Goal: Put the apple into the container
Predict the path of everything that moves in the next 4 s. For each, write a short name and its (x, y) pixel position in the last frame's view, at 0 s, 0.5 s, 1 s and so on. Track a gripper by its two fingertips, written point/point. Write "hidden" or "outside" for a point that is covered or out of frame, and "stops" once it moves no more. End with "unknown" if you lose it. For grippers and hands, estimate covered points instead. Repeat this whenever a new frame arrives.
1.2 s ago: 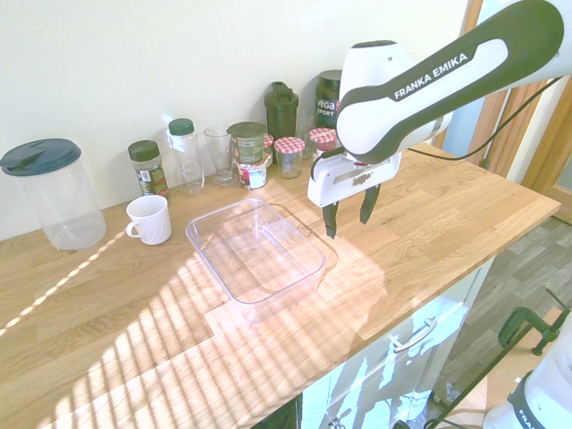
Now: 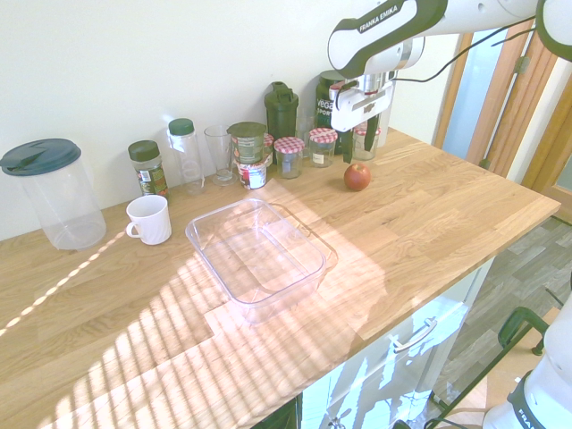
red apple: (357, 177) (357, 177) (357, 177) (356, 178) (353, 180) (330, 160) (307, 173) (286, 207) (266, 240)
robot gripper: (348, 163)/(367, 151) (349, 173)/(367, 161) (348, 183)/(366, 170) (345, 189)/(363, 175) (341, 190)/(359, 176) (317, 171)/(338, 156) (293, 185)/(314, 169) (273, 220)/(294, 201) (252, 255)/(274, 233)

